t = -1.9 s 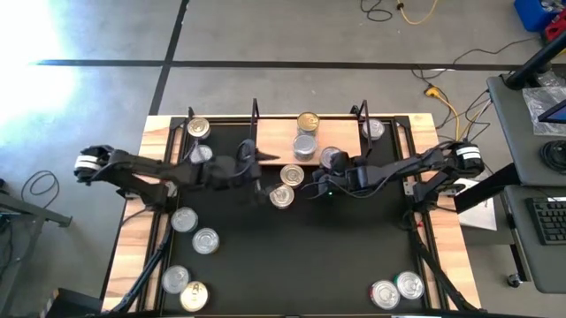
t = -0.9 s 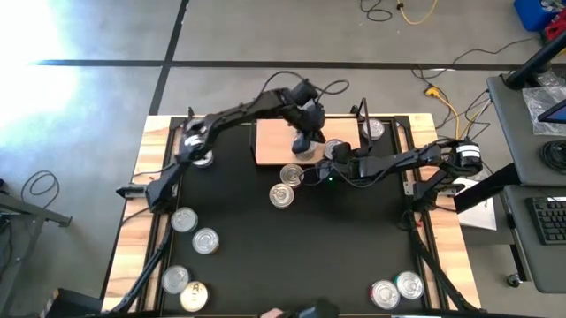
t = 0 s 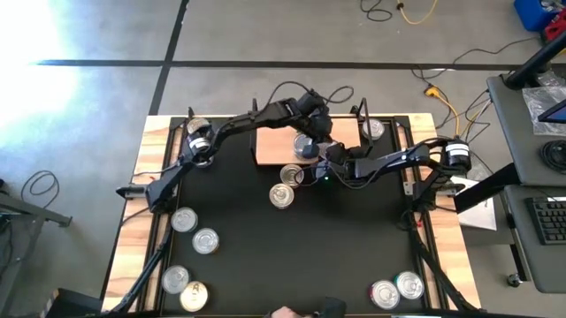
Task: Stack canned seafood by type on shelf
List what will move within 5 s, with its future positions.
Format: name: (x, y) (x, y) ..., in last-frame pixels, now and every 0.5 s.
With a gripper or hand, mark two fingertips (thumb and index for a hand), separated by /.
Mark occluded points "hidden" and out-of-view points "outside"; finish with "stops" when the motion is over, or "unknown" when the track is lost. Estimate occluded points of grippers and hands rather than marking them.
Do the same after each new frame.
left gripper: (335, 141)/(323, 155) (333, 146)/(323, 154) (324, 143)/(319, 146) (302, 140)/(299, 144) (302, 140)/(300, 143) (322, 135)/(318, 139) (332, 147)/(327, 150) (336, 155)/(331, 158) (333, 157)/(327, 160) stops

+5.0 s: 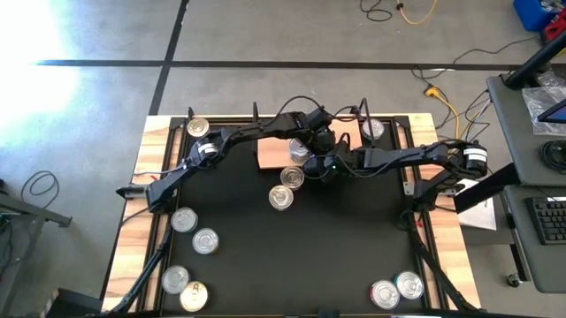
left gripper: (329, 159)/(324, 162) (329, 159)/(324, 162) (329, 156)/(324, 159) (329, 156)/(324, 159) (329, 156)/(324, 159) (331, 154)/(326, 156) (335, 148)/(330, 151) (318, 145)/(314, 148) (295, 143)/(292, 147) (285, 142)/(282, 146) (281, 141)/(278, 146)
right gripper: (320, 158)/(341, 148) (320, 158)/(341, 148) (314, 159)/(335, 146) (310, 161)/(331, 146) (307, 164)/(326, 146) (307, 166)/(323, 147) (320, 164)/(335, 145) (330, 164)/(339, 144) (333, 162)/(336, 140) (334, 152)/(335, 130) (335, 142)/(335, 120)

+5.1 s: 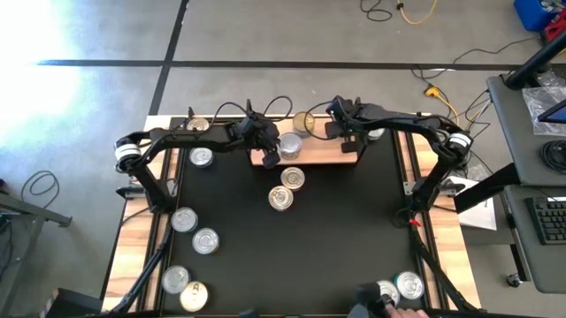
left gripper: (280, 141)/(278, 146) (281, 139)/(278, 145) (281, 137)/(279, 144) (281, 136)/(279, 142) (288, 144)/(287, 148) (287, 151)/(285, 154) (281, 151)/(279, 154) (276, 152)/(274, 156) (275, 155)/(273, 159) (273, 164)/(271, 168) (270, 174)/(269, 178)
right gripper: (335, 140)/(335, 118) (333, 138)/(334, 116) (332, 137)/(333, 115) (325, 137)/(326, 115) (300, 133)/(304, 113) stops
human hand: (392, 315)/(387, 305) (388, 315)/(383, 306) (384, 315)/(378, 306) (379, 315)/(374, 307) (351, 315)/(345, 307) (355, 315)/(346, 304) (360, 316)/(353, 306) (362, 316)/(356, 307) outside outside outside

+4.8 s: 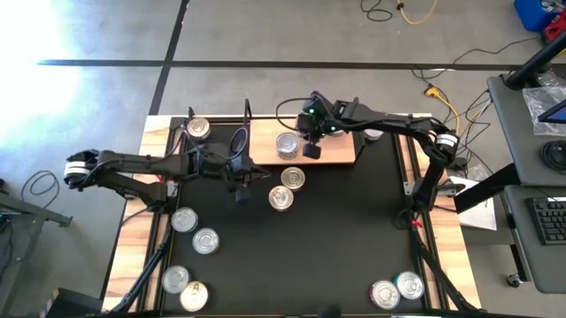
silver can: (287, 147) (294, 146) (302, 145) (310, 145) (312, 143) stops
silver can with red label: (384, 294) (384, 294) (384, 294) (384, 294) (384, 294) (384, 294) (383, 295) (381, 296) (361, 272) (348, 255) (348, 254)
left gripper: (272, 172)/(270, 176) (269, 177)/(267, 181) (266, 182)/(264, 186) (263, 187)/(261, 191) (263, 218)/(261, 222) (263, 248)/(261, 253) (269, 266)/(268, 271) (286, 265)/(284, 269) (302, 246)/(302, 254) (295, 233)/(299, 244) (276, 234)/(283, 247)
right gripper: (296, 134)/(302, 114) (298, 140)/(302, 119) (299, 145)/(303, 124) (301, 151)/(303, 129) (313, 179)/(317, 157) (325, 207)/(331, 184) (340, 242)/(349, 218) (359, 286)/(373, 263) (354, 282)/(368, 258) (362, 252)/(371, 224) (376, 245)/(375, 214)

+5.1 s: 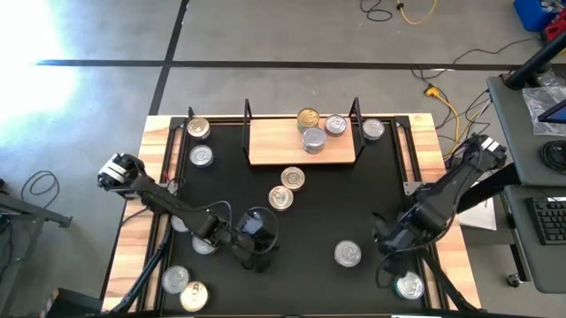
silver can with red label: (348, 254) (347, 254) (335, 248) (334, 247) (335, 247) (321, 246) (307, 245) stops
left gripper: (272, 234)/(279, 248) (264, 235)/(271, 247) (250, 237)/(245, 254) (226, 236)/(218, 253) (219, 233)/(207, 250) (220, 234)/(207, 250) (221, 235)/(208, 249) (218, 216)/(214, 235) (231, 211)/(216, 236) (239, 219)/(225, 243) (247, 226)/(235, 249)
right gripper: (377, 246)/(373, 215) (346, 267)/(349, 240) (329, 261)/(339, 235) (325, 259)/(336, 234) (306, 245)/(318, 221) (302, 249)/(314, 226) (297, 253)/(309, 231) (296, 251)/(310, 230) (296, 245)/(310, 224) (297, 240)/(309, 217) (297, 235)/(307, 209)

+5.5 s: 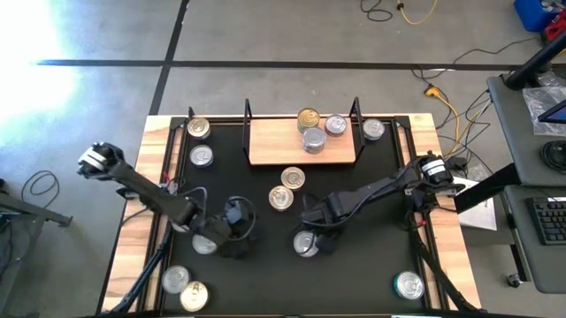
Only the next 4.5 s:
left gripper: (255, 234)/(244, 256) (276, 232)/(268, 253) (297, 234)/(291, 254) (299, 234)/(293, 255) (302, 232)/(296, 255) stops
right gripper: (298, 230)/(306, 201) (296, 225)/(302, 197) (294, 223)/(300, 195) (300, 246)/(303, 215) (299, 246)/(302, 215) (300, 247)/(304, 217) (312, 250)/(315, 221) (318, 253)/(320, 225) (314, 255)/(319, 228) (306, 253)/(313, 228)

